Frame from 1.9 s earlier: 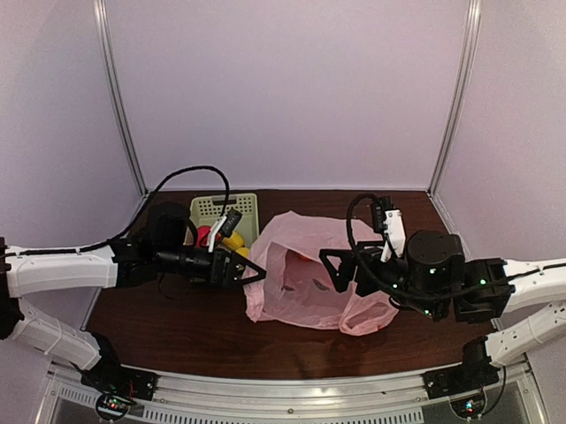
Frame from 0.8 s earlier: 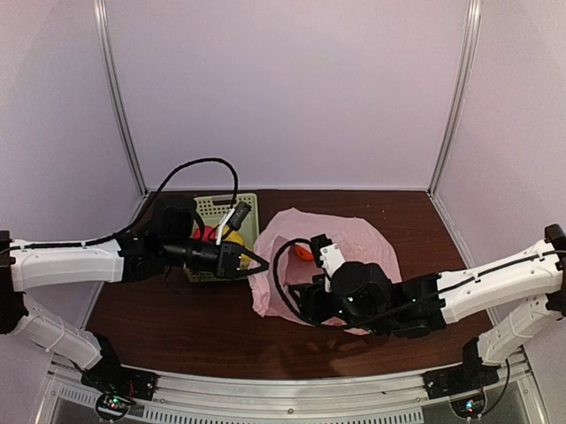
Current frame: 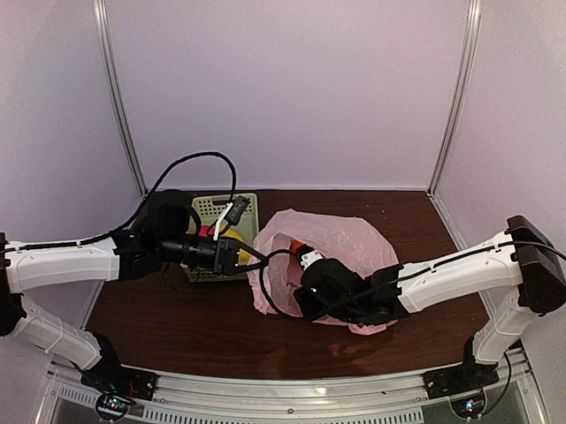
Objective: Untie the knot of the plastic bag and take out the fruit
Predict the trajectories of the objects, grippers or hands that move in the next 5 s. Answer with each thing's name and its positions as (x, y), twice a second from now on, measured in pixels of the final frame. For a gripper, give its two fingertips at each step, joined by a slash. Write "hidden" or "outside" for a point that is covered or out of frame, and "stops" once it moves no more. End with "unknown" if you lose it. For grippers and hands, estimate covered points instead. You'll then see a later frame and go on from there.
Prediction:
pink plastic bag: (322, 270) (324, 272) (324, 273) (322, 272) (319, 271) (318, 270) (321, 270) (328, 271) (321, 272) (318, 272) (314, 282)
orange: (302, 251) (298, 255) (299, 258) (295, 260) (290, 262) (287, 263) (294, 263) (297, 279) (292, 291) (315, 271) (313, 256)
robot's left gripper: (268, 262)/(268, 262) (268, 266)/(268, 266) (271, 270)/(271, 270) (272, 271)/(272, 271) (274, 271)/(274, 271) (274, 270)/(274, 270) (275, 262)/(275, 262) (275, 254)/(275, 254) (274, 250)/(274, 250) (260, 257)/(270, 258) (242, 233)/(251, 242)
robot's right gripper: (296, 294)/(312, 287) (303, 272)/(321, 267) (295, 265)/(321, 260) (287, 260)/(319, 256) (279, 264)/(310, 258) (281, 262)/(303, 257) (288, 265)/(310, 258) (286, 289)/(308, 277) (279, 302)/(302, 288) (306, 280)/(328, 269) (307, 265)/(328, 253)

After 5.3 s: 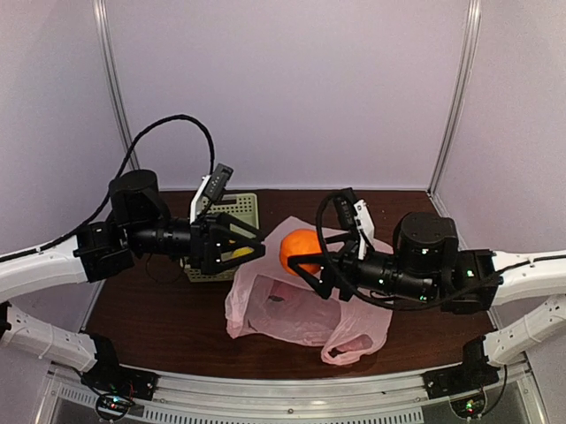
orange: (302, 252) (285, 254) (284, 254) (282, 254) (253, 239) (226, 210) (225, 231) (223, 242) (227, 243) stops
long yellow fruit: (229, 237) hidden hidden hidden (229, 237) (229, 237) (230, 237) (233, 233) stops
robot's left gripper: (264, 236)/(264, 251) (287, 245)/(285, 257) (292, 245)/(291, 253) (292, 243)/(292, 250) (257, 226)/(263, 231) (223, 198)/(239, 198) (220, 222)/(238, 223) (217, 233)/(236, 236) (215, 228)/(239, 232) (210, 207)/(232, 213) (231, 267)/(246, 279)
robot's right gripper: (290, 262)/(310, 247) (271, 266)/(291, 247) (268, 269)/(288, 249) (263, 277)/(291, 248) (295, 256)/(324, 232) (307, 253)/(339, 234) (308, 254)/(340, 236) (307, 255)/(338, 238) (304, 259)/(336, 241) (313, 260)/(347, 243) (334, 270)/(372, 257)

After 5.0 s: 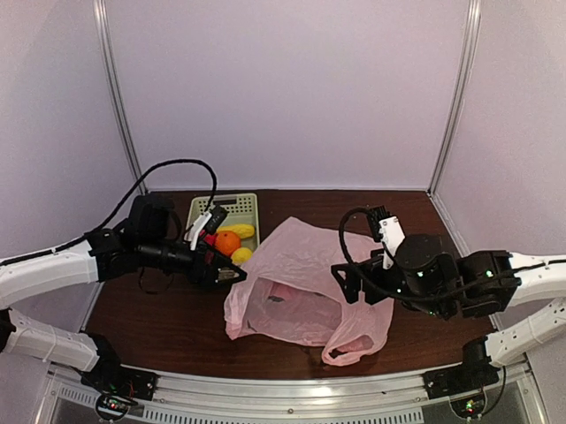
pink plastic bag: (311, 291) (312, 291) (314, 290) (318, 285) (321, 281) (320, 282) (323, 282) (330, 283) (333, 286) (328, 297) (318, 297)
robot's left gripper: (231, 262)/(245, 275) (240, 281)/(256, 291) (256, 289)/(256, 289) (264, 265)/(264, 265) (268, 258)/(268, 258) (268, 257)/(268, 257) (267, 256)/(267, 256) (266, 266)/(266, 266) (289, 296)/(289, 296) (301, 311)/(301, 311) (303, 314)/(303, 314)
robot's right gripper: (333, 268)/(371, 255) (331, 275)/(370, 262) (327, 276)/(366, 263) (327, 267)/(354, 256) (295, 295)/(315, 281) (291, 313)/(307, 300) (298, 321)/(313, 308) (312, 295)/(331, 287) (332, 276)/(358, 271) (328, 283)/(361, 279) (309, 288)/(342, 283)

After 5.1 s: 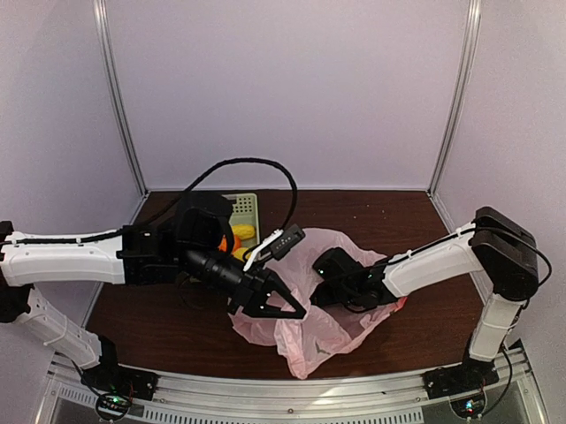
pink plastic bag: (317, 297) (308, 292) (318, 281) (332, 277) (329, 284) (321, 289) (324, 288) (338, 280) (340, 277) (339, 277) (336, 267)
large round yellow fruit: hidden hidden hidden (329, 271) (321, 285) (310, 293) (317, 283) (339, 265) (337, 279) (331, 290) (350, 278)
robot's left gripper: (304, 315)/(304, 315) (305, 309)/(305, 309) (283, 275)/(283, 275) (285, 273)/(285, 273) (287, 271)/(287, 271) (275, 261)/(275, 261) (271, 270)/(271, 270) (271, 284)/(271, 284) (273, 279)/(273, 279) (286, 264)/(286, 264) (268, 262)/(268, 262)
robot's right gripper: (306, 289)/(339, 284) (307, 287)/(326, 284) (317, 275)/(336, 272) (321, 281)/(339, 275) (303, 313)/(320, 302) (288, 336)/(304, 322) (299, 305)/(315, 293) (338, 255)/(358, 253) (341, 264)/(359, 260) (312, 312)/(327, 301) (331, 281)/(342, 273)

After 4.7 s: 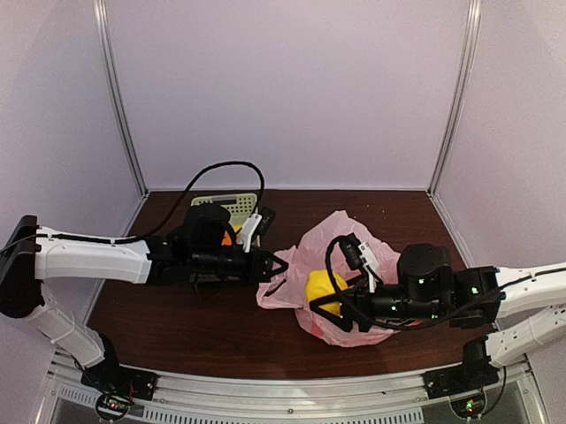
pink plastic bag: (338, 279) (335, 260) (340, 257) (326, 264) (304, 268) (299, 269) (298, 269) (300, 269) (310, 269) (335, 275) (346, 277)
large round yellow fruit: (326, 291) (363, 271) (381, 263) (360, 272) (333, 279) (324, 282) (319, 284) (318, 284) (318, 282) (303, 266) (250, 229)
robot's left gripper: (286, 265)/(286, 265) (259, 254)/(259, 254) (248, 242)/(248, 242) (257, 219)/(274, 238) (292, 246)/(303, 255) (309, 266)/(321, 268) (308, 272)/(325, 272) (317, 277)/(327, 277) (317, 274)/(326, 275) (302, 255)/(311, 255) (247, 219)/(257, 218)
robot's right gripper: (311, 306)/(325, 295) (341, 280)/(353, 273) (372, 271)/(385, 268) (342, 280)/(356, 274) (319, 292)/(334, 282) (304, 297)/(320, 285) (302, 296)/(317, 284) (300, 296)/(317, 284) (303, 290)/(330, 274) (328, 291)/(353, 275) (361, 262)/(392, 257)

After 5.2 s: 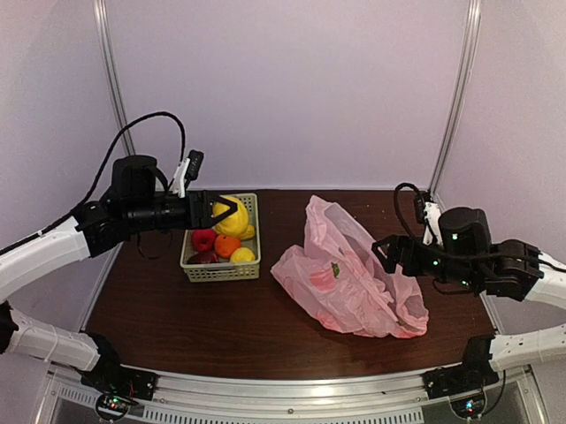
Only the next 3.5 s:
large round yellow fruit: (229, 216) (203, 227) (203, 238) (203, 242) stops
robot's left gripper: (224, 208)/(235, 207) (194, 219)/(209, 220) (198, 230)/(212, 231) (197, 233)/(215, 236) (190, 229)/(217, 233) (157, 215)/(184, 213) (108, 211)/(136, 204) (94, 215)/(124, 215)
robot's right gripper: (374, 246)/(406, 248) (398, 234)/(428, 243) (399, 241)/(430, 249) (398, 243)/(428, 252) (399, 244)/(428, 252) (407, 243)/(437, 250) (436, 231)/(466, 240) (459, 219)/(489, 227)

